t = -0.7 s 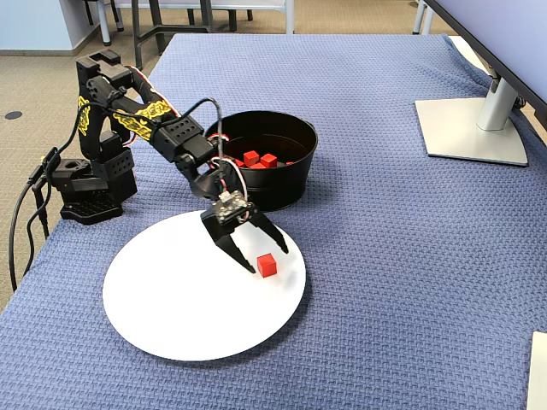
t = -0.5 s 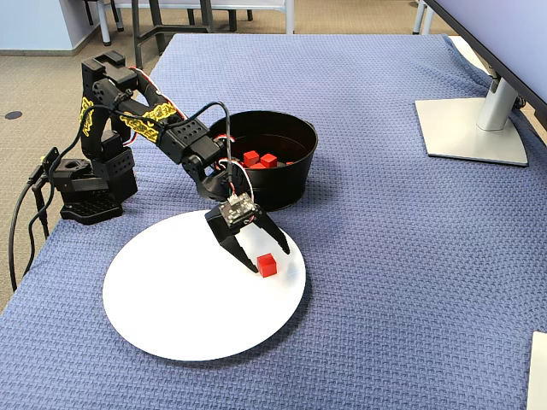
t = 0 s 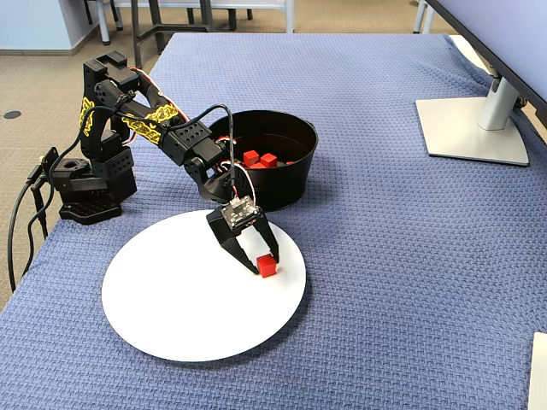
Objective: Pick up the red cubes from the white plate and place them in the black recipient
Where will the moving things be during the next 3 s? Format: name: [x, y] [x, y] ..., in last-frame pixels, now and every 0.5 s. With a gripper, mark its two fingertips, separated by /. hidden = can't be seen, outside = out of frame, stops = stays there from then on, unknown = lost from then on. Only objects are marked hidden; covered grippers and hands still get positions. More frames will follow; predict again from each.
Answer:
red cube: [267, 266] [249, 218] [246, 176] [289, 160] [274, 160] stops
gripper: [262, 274]/[269, 270] [253, 254]/[255, 253] [241, 164]/[243, 162] [239, 167]/[260, 154] [208, 206]/[216, 202] [211, 181]/[217, 178] [201, 185]/[207, 182]

